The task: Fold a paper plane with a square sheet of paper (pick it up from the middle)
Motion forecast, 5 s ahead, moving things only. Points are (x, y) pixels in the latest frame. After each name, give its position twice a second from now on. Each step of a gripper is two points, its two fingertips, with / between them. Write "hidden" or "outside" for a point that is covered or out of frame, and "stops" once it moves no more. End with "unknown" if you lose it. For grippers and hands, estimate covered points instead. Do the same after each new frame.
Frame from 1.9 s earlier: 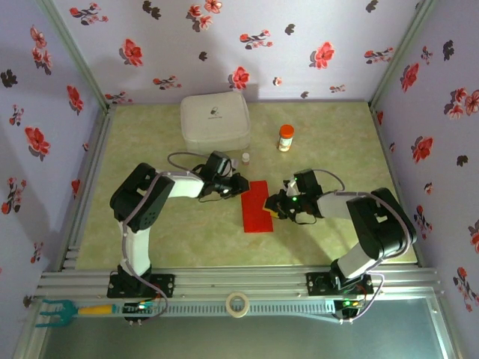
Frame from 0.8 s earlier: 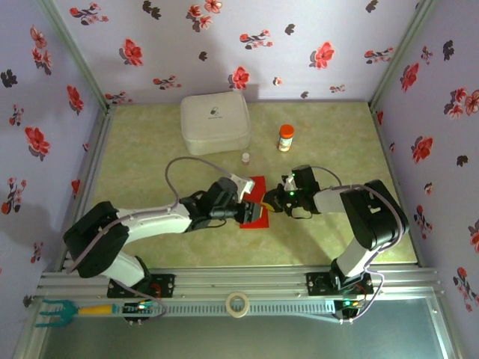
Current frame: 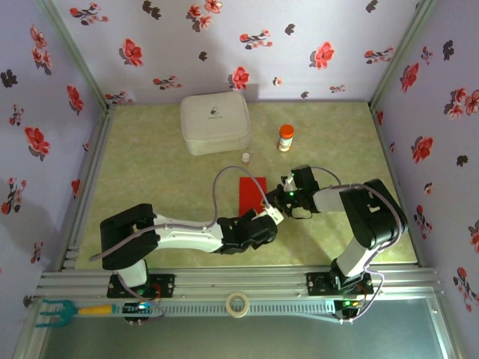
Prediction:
robot's left gripper: (257, 215)/(267, 228) (257, 218)/(263, 227) (260, 221)/(260, 222) (253, 210)/(257, 212) (252, 183)/(255, 182) (247, 188)/(250, 187) (245, 192)/(247, 191) (245, 192)/(247, 191) (245, 192)/(247, 191) (245, 192)/(249, 190) (251, 193)/(260, 195)
robot's right gripper: (261, 204)/(262, 204) (261, 203)/(262, 205) (265, 199)/(269, 204) (267, 196)/(270, 200) (267, 204)/(270, 207) (267, 207)/(270, 211) (264, 210)/(270, 216) (264, 212)/(271, 217) (261, 208)/(266, 214) (259, 201)/(262, 204) (262, 203)/(262, 203)

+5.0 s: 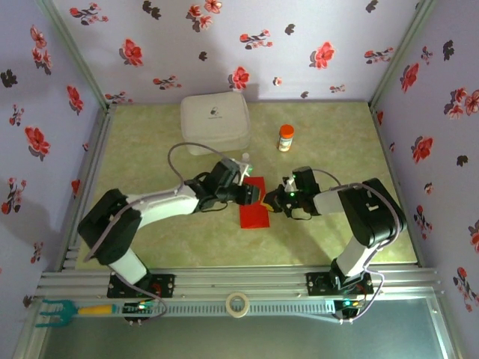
robot's left gripper: (250, 192)/(259, 194) (260, 219)/(270, 233) (256, 212)/(264, 224) (259, 218)/(259, 218) (260, 213)/(260, 214) (264, 213)/(264, 213) (261, 214)/(264, 215) (259, 213)/(262, 214) (261, 213)/(261, 213) stops
robot's right gripper: (262, 203)/(262, 203) (262, 201)/(262, 201) (262, 201)/(262, 201) (262, 200)/(263, 202) (275, 193)/(281, 200) (275, 207)/(276, 208) (267, 207)/(268, 207) (267, 207)/(267, 207) (267, 207)/(267, 207) (270, 214)/(270, 214) (266, 215)/(267, 215)

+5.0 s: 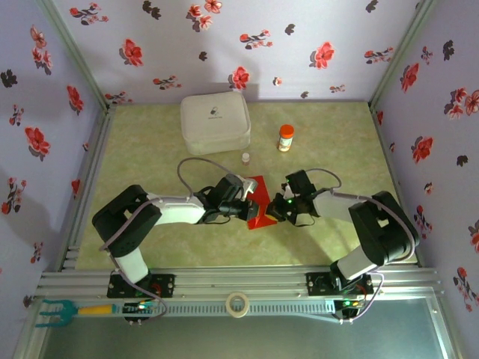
robot's left gripper: (258, 210)/(259, 210) (253, 205)/(254, 205) (250, 209)/(250, 209) stops
robot's right gripper: (266, 215)/(267, 215) (268, 215)/(268, 216) (268, 215)/(268, 216) (268, 215)/(268, 216) (268, 216)/(268, 216) (268, 216)/(268, 216) (267, 211)/(267, 211) (258, 205)/(258, 205) (257, 211)/(257, 211) (259, 201)/(260, 201) (265, 203)/(266, 204)

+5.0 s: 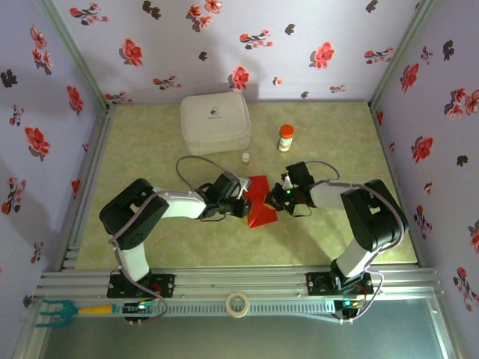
robot's left gripper: (250, 208)/(250, 208) (250, 208)/(251, 208) (251, 208)/(251, 208) (251, 208)/(251, 208) (250, 208)/(251, 208) (246, 200)/(252, 201) (264, 211)/(264, 211) (264, 216)/(264, 216) (259, 218)/(259, 218) (255, 222)/(255, 222) (247, 227)/(248, 227)
robot's right gripper: (265, 203)/(266, 203) (269, 200)/(270, 201) (276, 195)/(276, 195) (262, 202)/(262, 203) stops

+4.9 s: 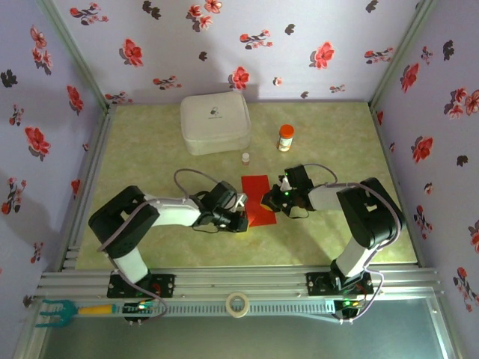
robot's left gripper: (248, 228)/(248, 228) (257, 207)/(257, 207) (254, 214)/(254, 214) (253, 214)/(254, 214) (253, 214)/(254, 214) (254, 214)/(254, 214) (254, 209)/(255, 209) (260, 215)/(260, 215) (256, 217)/(257, 217) (252, 221)/(253, 221) (246, 225)/(246, 225)
robot's right gripper: (262, 204)/(262, 204) (262, 204)/(263, 204) (264, 205)/(264, 205) (257, 207)/(257, 208) (272, 196)/(272, 197) (261, 202)/(262, 202) stops

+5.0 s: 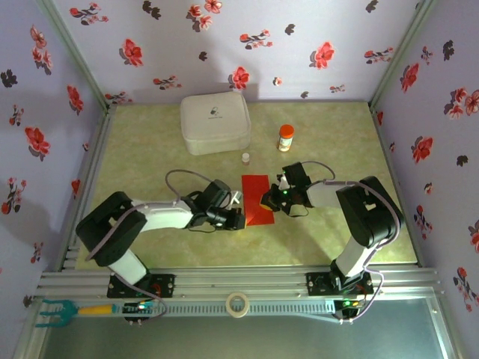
robot's left gripper: (246, 225)/(246, 225) (259, 211)/(259, 211) (257, 215)/(257, 215) (252, 219)/(253, 219) (243, 226)/(244, 226) (255, 198)/(255, 198) (252, 202)/(253, 202) (250, 208)/(250, 208) stops
robot's right gripper: (262, 204)/(262, 204) (262, 204)/(262, 204) (262, 204)/(262, 204) (262, 204)/(262, 204) (262, 204)/(262, 204) (264, 198)/(267, 200) (271, 209)/(274, 212) (269, 212)/(275, 217) (267, 215)/(275, 220) (263, 209)/(271, 215) (262, 203)/(270, 209)

